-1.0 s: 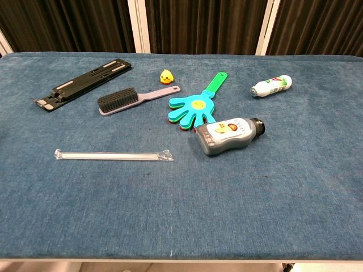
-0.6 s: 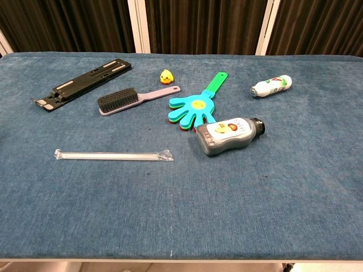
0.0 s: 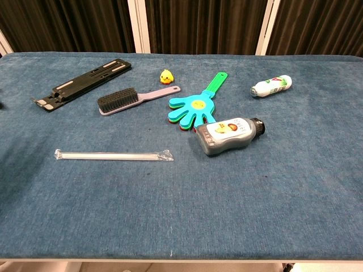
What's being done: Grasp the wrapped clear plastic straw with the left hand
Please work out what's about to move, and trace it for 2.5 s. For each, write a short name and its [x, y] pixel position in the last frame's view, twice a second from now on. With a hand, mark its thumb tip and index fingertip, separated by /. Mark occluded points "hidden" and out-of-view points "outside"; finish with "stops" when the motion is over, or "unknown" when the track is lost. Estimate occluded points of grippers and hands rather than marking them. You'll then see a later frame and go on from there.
wrapped clear plastic straw: [114, 156] [114, 156] [114, 156] [114, 156] [115, 159] [102, 136]
left robot hand: outside [65, 154]/[82, 131] [88, 156]/[99, 141] [95, 160]/[104, 150] [100, 160]/[104, 152] [87, 137]/[91, 130]

